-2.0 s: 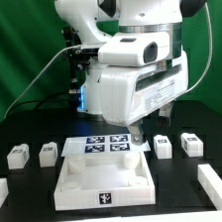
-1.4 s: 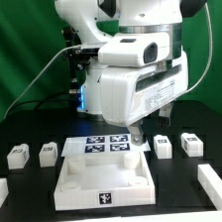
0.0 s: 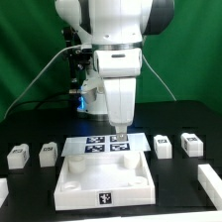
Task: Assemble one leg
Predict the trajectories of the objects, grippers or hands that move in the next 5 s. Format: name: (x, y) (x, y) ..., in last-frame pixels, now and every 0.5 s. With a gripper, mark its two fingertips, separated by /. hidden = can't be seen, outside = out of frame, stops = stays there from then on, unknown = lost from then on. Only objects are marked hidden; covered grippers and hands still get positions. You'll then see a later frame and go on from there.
white square tabletop: (105, 179) (105, 179) (105, 179) (105, 180) (104, 182) (108, 184) (142, 193) (162, 196) stops
gripper: (121, 140)/(119, 128) (108, 159)/(107, 145) (107, 170)/(106, 155) (106, 163)/(106, 161) (106, 163)/(106, 161) (109, 163)/(109, 162) (137, 170)/(137, 169) (157, 173)/(156, 172) (157, 174)/(156, 171) (158, 180)/(153, 166) (158, 181)/(153, 165)

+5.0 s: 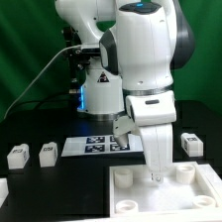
gripper: (158, 181)/(153, 165) (161, 157)/(168, 144) (196, 146)/outside (198, 147)/outside (188, 149)/(220, 143) (184, 145)/(215, 140) (187, 141)/(217, 137) (187, 144)/(216, 141) (184, 146)/(212, 143) (189, 146)/(207, 144) (192, 146)/(205, 144)

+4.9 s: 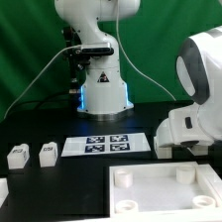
white table leg with tags: (195, 144) (196, 141) (198, 123) (200, 99) (201, 91) (210, 89) (215, 88) (212, 124) (213, 132) (216, 130) (214, 142)
gripper: (192, 146)/(205, 144) (192, 146)/(205, 144) (195, 123)/(209, 121) (193, 86)/(210, 83) (196, 86)/(212, 82) (199, 78)/(218, 75) (207, 80)/outside (203, 115)/(220, 111) (204, 124)/outside (207, 121)/outside (200, 135)/(220, 131)

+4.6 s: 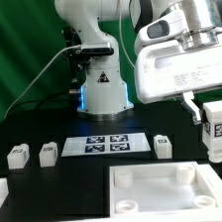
white table leg with tags: (216, 130) (213, 145) (211, 160) (208, 174) (208, 177) (208, 179) (207, 181) stops
gripper: (207, 122)/outside (199, 139)/(219, 135) (196, 157)/(217, 153) (197, 167)/(217, 163) (197, 170)/(216, 166) (198, 174)/(218, 171) (187, 178)/outside (184, 179)/outside (182, 173)/outside (183, 144)/outside (186, 147)/outside

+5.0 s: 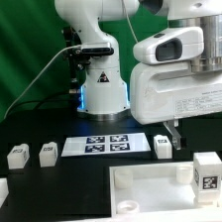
gripper: (186, 147)/outside (179, 162)/outside (184, 173)/outside (196, 171)/(218, 170) (199, 169)/(218, 174) (204, 167)/(216, 174) (216, 169)/(219, 177) (212, 166)/outside (194, 169)/outside (185, 172)/outside (199, 171)/(220, 174)

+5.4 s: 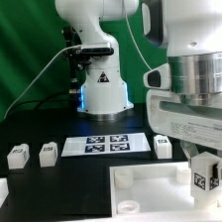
gripper: (201, 171)/(218, 176) (212, 170)/(217, 178) (213, 167)/(220, 183) (191, 168)/outside (188, 169)/outside (196, 170)/outside (205, 172)/(216, 181) (209, 172)/(215, 181) (194, 170)/outside (182, 173)/outside (195, 173)/(217, 177)

